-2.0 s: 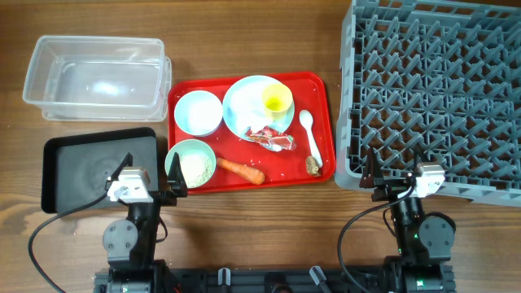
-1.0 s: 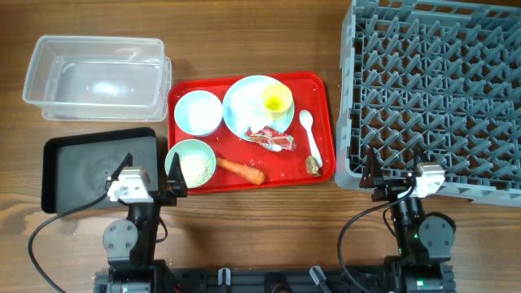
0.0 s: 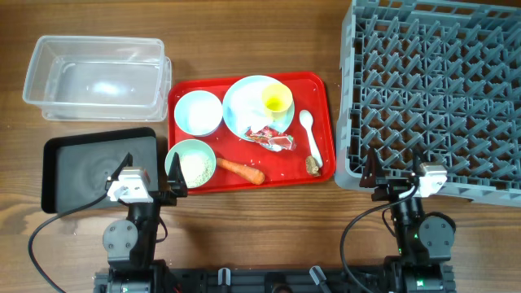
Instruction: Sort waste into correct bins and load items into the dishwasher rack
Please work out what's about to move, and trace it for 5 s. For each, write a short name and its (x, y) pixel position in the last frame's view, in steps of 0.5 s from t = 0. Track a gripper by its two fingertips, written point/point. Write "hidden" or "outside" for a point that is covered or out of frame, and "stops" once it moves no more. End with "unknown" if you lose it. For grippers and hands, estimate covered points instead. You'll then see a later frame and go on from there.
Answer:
yellow cup: (277, 100) (277, 100) (277, 100) (277, 100) (277, 100) (276, 101) (273, 104) (272, 93) (284, 86) (304, 104) (315, 109)
robot's left gripper: (131, 155)/(175, 154) (132, 154)/(175, 153) (136, 141)/(179, 137) (139, 143)/(182, 138) (181, 100)/(219, 100) (244, 95)/(269, 99) (257, 103)/(258, 103) (255, 90)/(256, 90) (265, 83)/(265, 83) (292, 102)/(292, 102) (299, 108)/(299, 108)
robot's right gripper: (372, 148)/(413, 148) (373, 144)/(415, 146) (370, 130)/(413, 135) (363, 131)/(404, 135) (362, 132)/(403, 135) (362, 132)/(403, 135) (362, 133)/(402, 136) (363, 120)/(404, 123) (319, 130)/(342, 105) (312, 138)/(326, 108) (315, 131)/(324, 113)

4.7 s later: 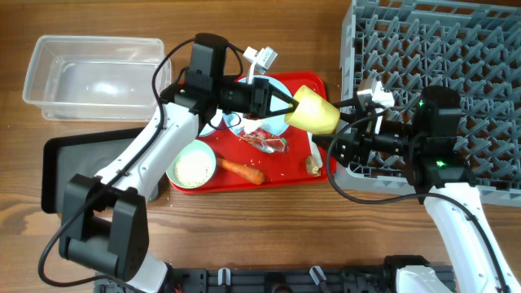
yellow cup: (313, 112) (317, 108) (322, 104) (393, 90) (457, 107) (482, 143) (479, 146) (479, 146) hidden hidden hidden
robot's left gripper: (298, 107)/(298, 107) (298, 107)/(299, 107) (279, 109)/(296, 105) (220, 108)/(251, 101) (209, 103)/(242, 96) (208, 103)/(242, 96) (206, 105)/(243, 97) (206, 105)/(242, 97) (224, 113)/(260, 109) (238, 125)/(269, 125) (249, 125)/(253, 125)
robot's right gripper: (313, 137)/(325, 109) (315, 131)/(324, 113) (321, 123)/(335, 112) (378, 104)/(403, 106) (467, 123)/(490, 140) (476, 137)/(500, 161) (470, 106)/(496, 137) (446, 127)/(465, 146) (371, 121)/(400, 127) stops

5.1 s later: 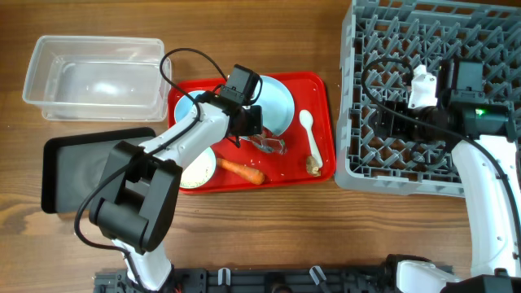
robot's left gripper: (251, 125)/(251, 125) (244, 118)/(259, 118) (240, 112)/(259, 112) (248, 117)/(249, 117) (237, 93)/(237, 93) (143, 67)/(143, 67) (127, 74)/(144, 65) (221, 112)/(240, 112) (267, 132)/(289, 138) (271, 135)/(292, 143) (270, 136)/(291, 143)

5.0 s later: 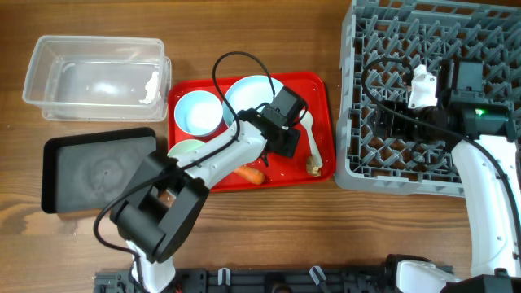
light blue plate: (258, 107) (241, 123) (236, 122) (238, 119) (239, 119) (239, 119) (239, 119) (239, 119) (240, 119) (252, 124) (262, 127)
light blue bowl: (199, 113) (181, 115) (177, 119) (176, 120) (177, 120) (177, 120) (177, 120) (177, 120) hidden (177, 120) (177, 120)
robot's left gripper: (271, 135)/(292, 143) (276, 137)/(276, 137) (270, 132)/(270, 132) (272, 123)/(274, 123) (274, 119)/(275, 119) (200, 63)/(200, 63) (114, 46)/(118, 45) (159, 73)/(166, 71) (234, 110)/(241, 110) (279, 131)/(288, 133) (261, 119)/(276, 121)

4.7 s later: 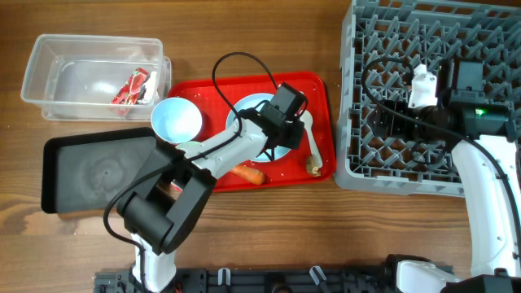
light blue plate: (262, 127) (262, 127) (262, 127) (261, 127) (298, 100) (345, 65) (392, 31) hidden hidden hidden (505, 57)
robot's left gripper: (286, 130)/(296, 133) (209, 92)/(236, 90) (139, 103)/(181, 88) stops
robot's right gripper: (369, 120)/(402, 125) (350, 107)/(382, 107) (288, 119)/(318, 110) (285, 144)/(299, 143) (291, 136)/(292, 136) (298, 103)/(298, 103) (449, 32)/(450, 32) outside outside (488, 58)/(516, 63) (389, 41)/(423, 38)

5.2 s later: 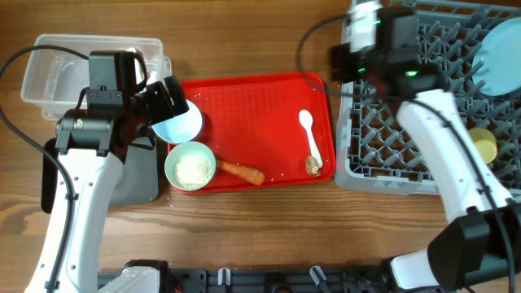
light blue bowl: (177, 120) (177, 120) (177, 120) (194, 109) (261, 66) (420, 38) (484, 56) (474, 58) (440, 57) hidden hidden
robot's left gripper: (140, 106)/(181, 92) (112, 124)/(151, 101) (83, 142)/(116, 109) (83, 142)/(116, 110) (83, 142)/(116, 109) (83, 141)/(115, 109) (83, 141)/(116, 109) (83, 141)/(116, 108) (83, 140)/(116, 108) (86, 139)/(118, 106) (147, 132)/(185, 113)
robot's right gripper: (320, 58)/(348, 49) (214, 109)/(237, 99) (192, 124)/(207, 122) (201, 120)/(201, 120) (261, 85)/(261, 85) (442, 31)/(442, 31) (504, 64)/(504, 64) (480, 66)/(480, 66) (434, 72)/(442, 72) (406, 64)/(438, 64) (370, 95)/(406, 94)

